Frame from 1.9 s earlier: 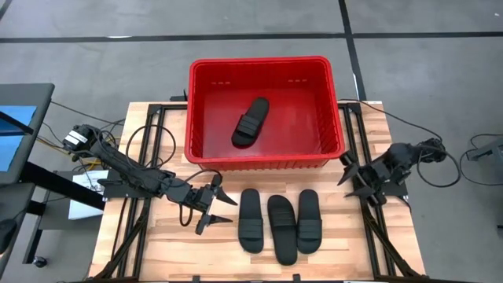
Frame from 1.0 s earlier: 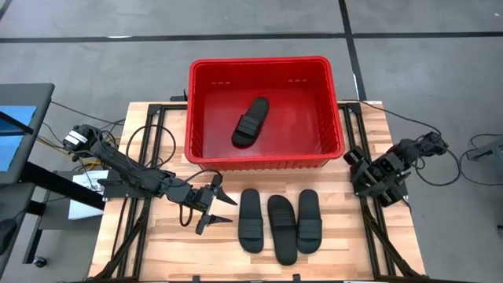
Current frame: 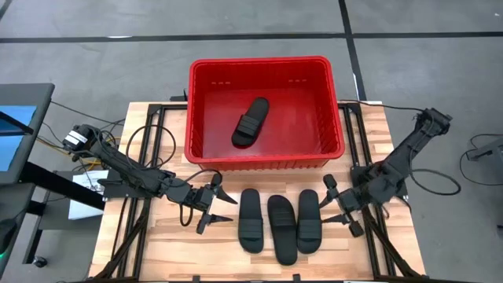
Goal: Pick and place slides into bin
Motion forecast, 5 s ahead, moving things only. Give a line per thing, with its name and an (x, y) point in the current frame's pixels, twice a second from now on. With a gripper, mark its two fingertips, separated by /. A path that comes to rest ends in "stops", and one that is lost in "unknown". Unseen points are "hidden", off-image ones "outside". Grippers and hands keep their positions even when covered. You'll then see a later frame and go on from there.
robot's right gripper: (318, 224)/(313, 214) (312, 245)/(308, 236) (302, 260)/(299, 247) (299, 276)/(295, 264) (300, 273)/(297, 262) (300, 276)/(296, 265) (295, 271)/(291, 261) (291, 265)/(287, 254) (288, 260)/(285, 251) (289, 259)/(289, 259) (294, 255)/(294, 255)

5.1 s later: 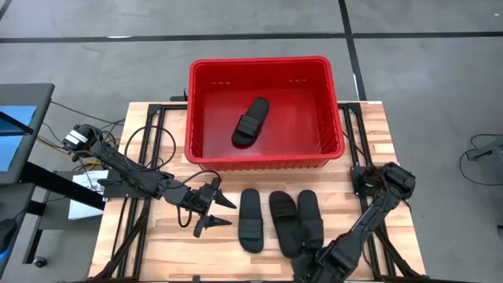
large black slide sandal: (287, 225) (291, 237) (295, 250) (299, 260) (299, 260) (299, 260) (299, 260) (298, 261) (301, 258) (306, 250) (311, 244)
robot's right gripper: (297, 256)/(297, 256) (313, 266)/(313, 266) (337, 268)/(337, 268) (321, 267)/(321, 267) (309, 262)/(309, 258) (303, 261)/(303, 251) (303, 261)/(303, 251) (300, 249)/(300, 246) (301, 245)/(301, 245) (304, 241)/(304, 241) (313, 226)/(313, 226)

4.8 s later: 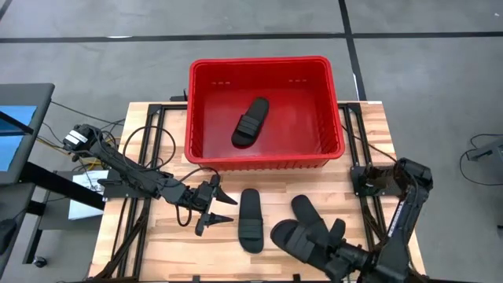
large black slide sandal: (307, 247) (318, 241) (324, 232) (320, 221) (312, 215) stops
robot's left gripper: (238, 205)/(234, 220) (238, 205)/(234, 220) (238, 204)/(234, 219) (239, 200)/(235, 216) (243, 191)/(237, 208) (246, 198)/(237, 214) (241, 213)/(232, 229) (239, 219)/(229, 235) (266, 214)/(260, 227) (273, 227)/(266, 239) (281, 228)/(274, 240)
robot's right gripper: (308, 236)/(308, 236) (318, 231)/(318, 231) (315, 217)/(315, 217) (314, 213)/(314, 213) (303, 207)/(303, 207) stops

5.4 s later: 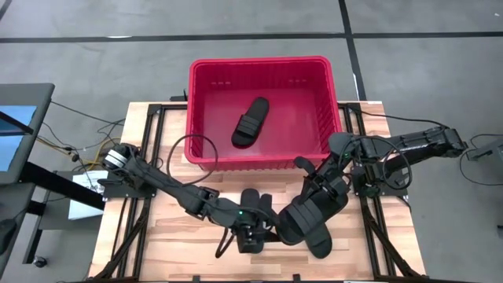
large black slide sandal: (312, 214) (312, 213) (306, 208) (291, 197) (276, 185) (251, 155) (231, 127) (222, 108) (214, 94) (213, 96) (213, 100)
robot's left gripper: (290, 228)/(283, 239) (286, 233)/(285, 235) (286, 230)/(286, 231) (285, 223)/(284, 224) (270, 212)/(270, 213) (245, 183)/(245, 184) (223, 134)/(223, 136) (224, 107)/(224, 109) (224, 102)/(224, 104) (222, 106)/(222, 108) (224, 109)/(224, 111)
robot's right gripper: (301, 205)/(301, 205) (301, 205)/(301, 205) (299, 203)/(296, 200) (302, 203)/(293, 193) (301, 184)/(293, 170) (296, 163)/(293, 150) (295, 171)/(292, 160) (294, 178)/(291, 168) (291, 144)/(293, 135) (293, 140)/(296, 131) (293, 140)/(296, 131)

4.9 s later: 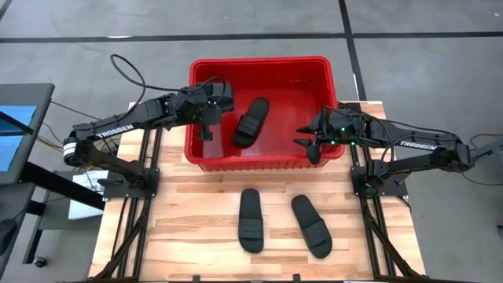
large black slide sandal: (213, 99) (215, 105) (216, 108) (217, 110) (216, 111) (214, 112) (211, 117) (211, 118) (210, 115) stops
robot's left gripper: (223, 108)/(223, 110) (227, 115)/(227, 117) (228, 119)/(228, 120) (228, 120)/(228, 121) (227, 119)/(227, 121) (224, 117)/(224, 118) (220, 123)/(220, 124) (219, 128)/(219, 129) (217, 120)/(217, 122) (216, 115)/(216, 116) (215, 119)/(215, 121)

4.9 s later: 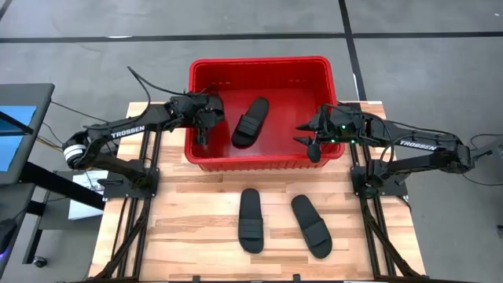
large black slide sandal: (209, 112) (209, 112) (209, 112) (209, 113) (210, 113) (211, 115) (214, 122) stops
robot's left gripper: (215, 119)/(215, 121) (215, 119)/(215, 121) (216, 121)/(216, 123) (215, 120)/(215, 125) (215, 120)/(215, 125) (214, 120)/(214, 125) (212, 120)/(212, 129) (215, 111)/(215, 120) (222, 103)/(223, 113) (215, 116)/(216, 125) (211, 131)/(213, 139)

